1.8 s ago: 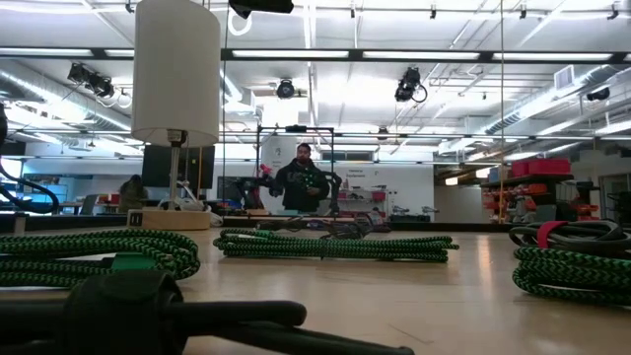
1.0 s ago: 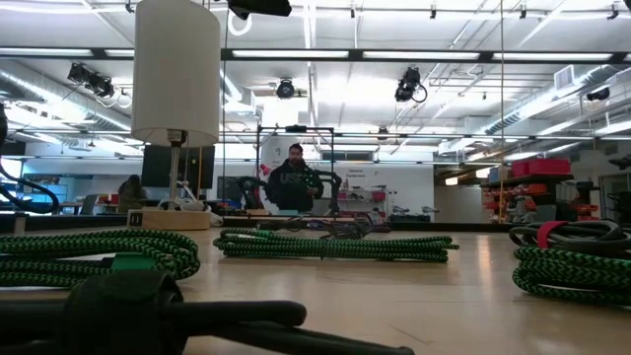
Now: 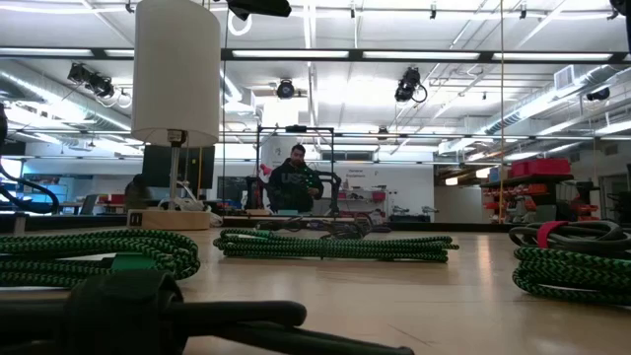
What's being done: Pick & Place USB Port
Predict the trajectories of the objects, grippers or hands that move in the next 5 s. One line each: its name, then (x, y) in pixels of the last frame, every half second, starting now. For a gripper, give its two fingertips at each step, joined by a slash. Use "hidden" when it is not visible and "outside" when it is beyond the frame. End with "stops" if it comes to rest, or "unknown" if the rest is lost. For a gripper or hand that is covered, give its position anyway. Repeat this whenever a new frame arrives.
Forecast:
gray cable bundle with red strap: (572, 239) (572, 239) (572, 239) (572, 239) (572, 239) (572, 239) (572, 239) (572, 239) (572, 239) (570, 239) (559, 239)
robot's right gripper: outside outside outside outside outside outside outside outside outside (558, 222)/(578, 242) (543, 249)/(560, 264)

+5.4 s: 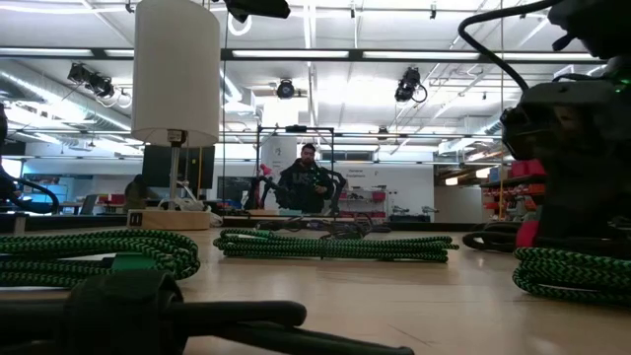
gray cable bundle with red strap: (543, 240) (569, 132) hidden hidden hidden hidden hidden hidden hidden hidden hidden
robot's right gripper: (556, 261)/(557, 262) (590, 150)/(590, 151) outside outside outside outside outside outside outside (439, 96)/(443, 103) (367, 141)/(372, 143)

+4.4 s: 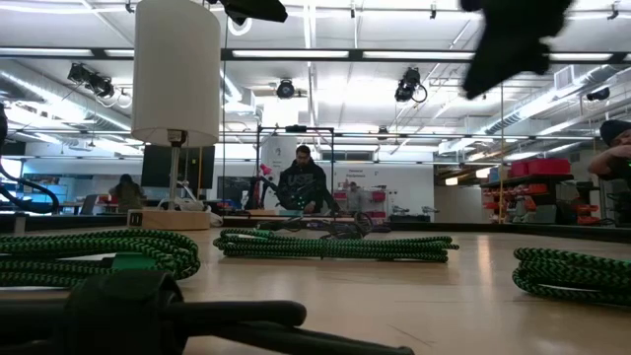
black cable bundle: (348, 228) (348, 228) (348, 228) (348, 228) (348, 228) (351, 228) (351, 227) (350, 227) (349, 218) (345, 140) (343, 64)
robot's left gripper: (284, 15)/(282, 10) (285, 14)/(282, 9) (286, 13)/(283, 8) (288, 17)/(286, 12) (293, 30)/(291, 26) (294, 29)/(291, 25) (294, 29)/(291, 25) (294, 29)/(291, 25) (293, 30)/(291, 26) (293, 30)/(291, 26) outside
robot's right gripper: (461, 94)/(465, 101) (373, 132)/(379, 134) (353, 181)/(360, 181) (356, 195)/(368, 194) (365, 223)/(377, 220) (359, 212)/(365, 211) (359, 211)/(372, 208) (373, 224)/(384, 219) (380, 225)/(380, 225) (365, 157)/(365, 157) outside

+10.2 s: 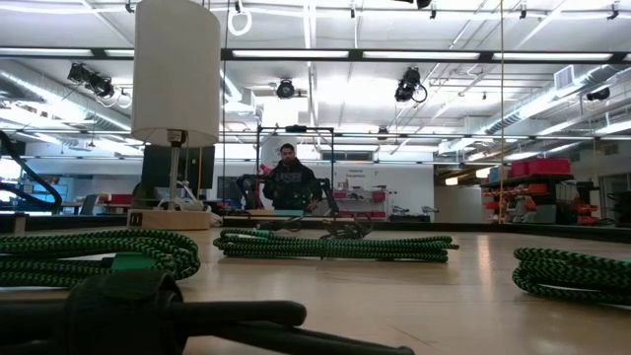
robot's left gripper: outside outside outside outside (39, 79)/(25, 75) (206, 111)/(208, 111) (264, 164)/(269, 164) (268, 212)/(274, 213) (279, 214)/(285, 214) (279, 216)/(285, 216) (277, 238)/(281, 238)

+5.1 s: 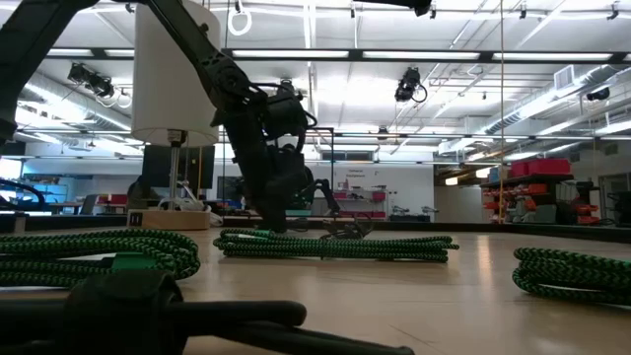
robot's left gripper: (280, 233)/(282, 233) (291, 145)/(292, 144) (259, 1)/outside outside outside outside outside outside outside outside outside
robot's right gripper: outside outside/(355, 3) outside outside outside outside outside outside outside outside outside

